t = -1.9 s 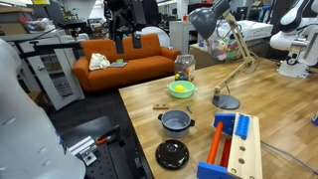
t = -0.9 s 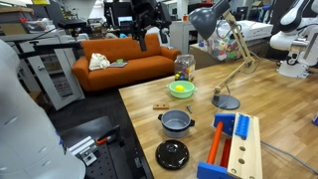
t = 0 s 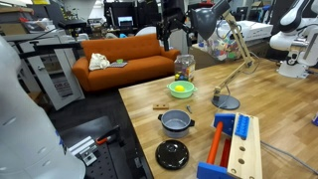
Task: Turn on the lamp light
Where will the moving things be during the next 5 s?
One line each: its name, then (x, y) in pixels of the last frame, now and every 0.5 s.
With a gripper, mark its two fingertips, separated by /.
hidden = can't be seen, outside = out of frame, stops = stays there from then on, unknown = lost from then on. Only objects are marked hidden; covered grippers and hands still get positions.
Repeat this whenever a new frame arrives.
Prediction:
gripper: (188, 47)/(167, 51) (191, 50)/(170, 53) (206, 59)/(185, 60) (210, 62)/(190, 63) (211, 63)/(191, 64) (225, 71)/(205, 70) (234, 72)/(215, 71) (233, 71)/(214, 70) (234, 73)/(216, 72) (237, 83)/(229, 82) (238, 94)/(238, 94)

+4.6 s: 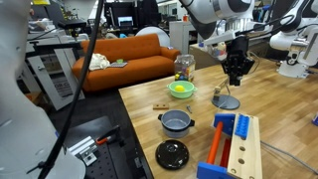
gripper: (237, 86)/(231, 85) (238, 95)/(238, 95) (238, 99)/(238, 99) (236, 106)/(236, 106) (236, 106)/(236, 106) (236, 106)/(236, 106) (235, 108)/(235, 108) (234, 111)/(234, 111) (231, 116)/(231, 116) (233, 118)/(232, 118) (232, 120)/(232, 120)

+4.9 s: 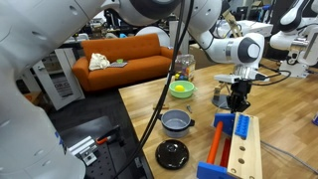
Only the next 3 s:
gripper: (232, 120)/(232, 120) (231, 122)/(231, 122) (230, 122)/(230, 122) (230, 121)/(230, 121) (239, 112)/(239, 112) (250, 108)/(249, 108) (255, 100)/(255, 100)

